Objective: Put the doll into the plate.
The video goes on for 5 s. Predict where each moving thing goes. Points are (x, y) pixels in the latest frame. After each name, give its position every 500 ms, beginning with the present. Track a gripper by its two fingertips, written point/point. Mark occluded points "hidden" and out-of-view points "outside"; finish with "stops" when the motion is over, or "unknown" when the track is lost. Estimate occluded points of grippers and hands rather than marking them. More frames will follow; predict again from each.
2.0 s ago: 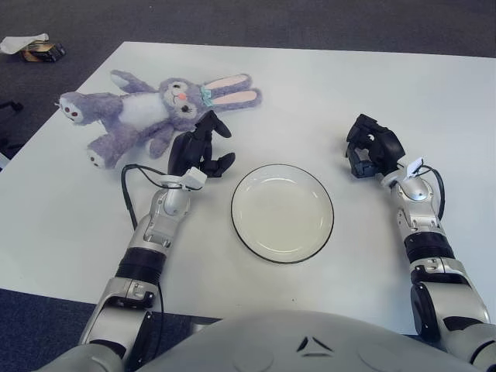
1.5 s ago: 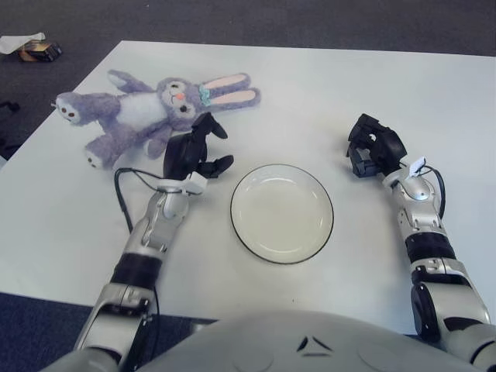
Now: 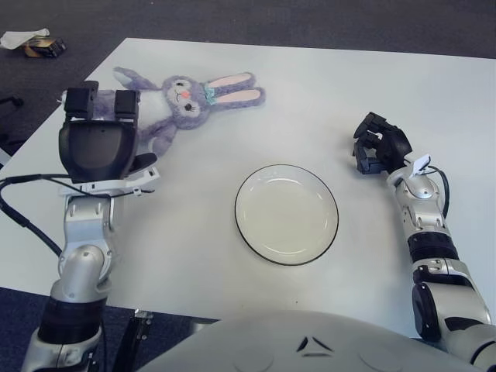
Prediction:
purple plush rabbit doll: (153, 111) (154, 110) (158, 106) (160, 103) (162, 101) (161, 100) (160, 100) (160, 101) (167, 102) (198, 100) (222, 103)
left gripper: (156, 157)/(130, 95) (136, 146)/(115, 74) (122, 127)/(111, 63) (121, 123)/(116, 66) (136, 127)/(127, 72) (146, 130)/(132, 77) (144, 123)/(133, 76) (135, 117)/(129, 75) (141, 116)/(137, 76) (172, 116)/(174, 74) (195, 116)/(199, 74)
right gripper: (357, 144)/(354, 137) (359, 144)/(356, 137) (363, 142)/(361, 135) (367, 140)/(364, 134) (368, 139)/(365, 133) (369, 140)/(366, 134) (367, 140)/(366, 134) (367, 140)/(366, 134) (370, 139)/(368, 134) (368, 132)/(367, 126) (357, 123)/(358, 114)

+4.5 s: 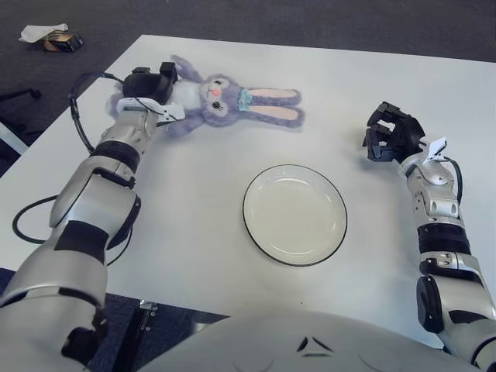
purple plush rabbit doll: (198, 100) (222, 103) (246, 105) (262, 107) (278, 109) (297, 113) (302, 113) (307, 113) stops
left gripper: (172, 116)/(174, 74) (195, 116)/(199, 74) (218, 115)/(225, 74) (235, 113)/(242, 74) (252, 112)/(256, 75) (270, 112)/(272, 77) (276, 111)/(276, 77) (282, 111)/(280, 77) stops
right gripper: (368, 132)/(367, 126) (357, 123)/(358, 114) (346, 115)/(348, 103) (336, 115)/(340, 102) (329, 117)/(335, 102) (324, 124)/(329, 97) (325, 129)/(329, 94) (327, 135)/(330, 91) (327, 139)/(336, 95) (320, 142)/(335, 99) (315, 140)/(330, 103)

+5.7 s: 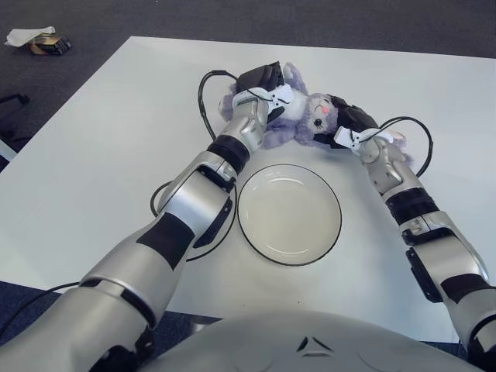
purple plush rabbit doll: (308, 114) (309, 114) (310, 114) (310, 114) (310, 113) (309, 113) (307, 114) (305, 115) (301, 116) (297, 116) (292, 107)
left gripper: (284, 109)/(281, 77) (283, 109)/(286, 79) (283, 122)/(288, 85) (277, 127)/(290, 84) (270, 133)/(291, 84) (271, 129)/(289, 76) (268, 130)/(285, 82) (264, 131)/(280, 90) (259, 129)/(276, 90) (255, 126)/(271, 87) (247, 113)/(261, 73)
right gripper: (314, 137)/(328, 97) (315, 136)/(333, 98) (319, 137)/(336, 95) (319, 137)/(336, 95) (319, 136)/(337, 95) (319, 136)/(338, 95) (319, 137)/(337, 96) (319, 139)/(335, 97) (320, 140)/(332, 98) (320, 141)/(329, 99) (330, 132)/(327, 92)

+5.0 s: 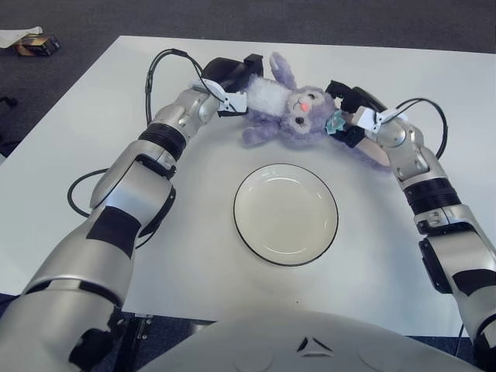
purple plush rabbit doll: (292, 107) (291, 91) (293, 93) (295, 95) (296, 97) (296, 120) (295, 143) (293, 158) (290, 168) (281, 196) (273, 225)
left gripper: (247, 113)/(261, 73) (246, 95)/(257, 60) (241, 97)/(255, 61) (236, 99)/(254, 62) (232, 102)/(253, 64) (227, 119)/(253, 84) (221, 137)/(253, 105) (216, 149)/(252, 118) (210, 157)/(250, 127) (209, 170)/(250, 141) (208, 182)/(250, 156)
right gripper: (330, 132)/(327, 92) (333, 115)/(329, 74) (343, 113)/(333, 72) (353, 112)/(337, 71) (363, 111)/(340, 69) (366, 130)/(344, 97) (369, 150)/(349, 126) (370, 160)/(350, 141) (368, 165)/(350, 148) (363, 161)/(351, 146) (359, 157)/(351, 145)

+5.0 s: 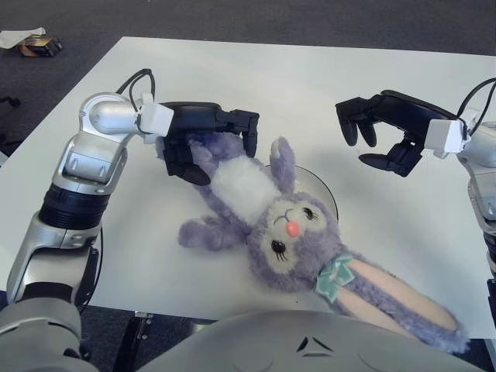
purple plush rabbit doll: (273, 225) (273, 228) (274, 228) (277, 222) (279, 217) (284, 212) (290, 206) (293, 203) stops
left gripper: (208, 182)/(250, 156) (223, 178)/(268, 142) (239, 167)/(281, 127) (246, 144)/(282, 104) (252, 120)/(282, 81) (227, 90)/(253, 53) (201, 60)/(224, 25) (191, 55)/(208, 24) (205, 88)/(211, 64) (218, 122)/(215, 104) (213, 130)/(210, 110)
right gripper: (359, 157)/(351, 145) (362, 154)/(356, 141) (363, 152)/(359, 137) (363, 149)/(360, 135) (363, 146)/(361, 133) (364, 145)/(361, 134) (365, 143)/(361, 134) (360, 143)/(357, 134) (349, 144)/(347, 135) (337, 145)/(337, 136) (336, 139)/(339, 130)

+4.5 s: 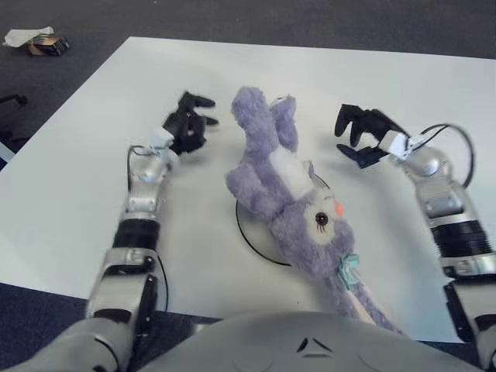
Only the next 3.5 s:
left gripper: (218, 122)/(215, 104) (213, 130)/(210, 110) (210, 138)/(207, 115) (209, 143)/(206, 117) (208, 147)/(206, 119) (209, 147)/(207, 119) (211, 149)/(209, 121) (213, 150)/(212, 122)
right gripper: (337, 145)/(337, 136) (336, 139)/(339, 130) (339, 133)/(342, 125) (346, 128)/(349, 122) (353, 124)/(355, 119) (354, 125)/(355, 120) stops

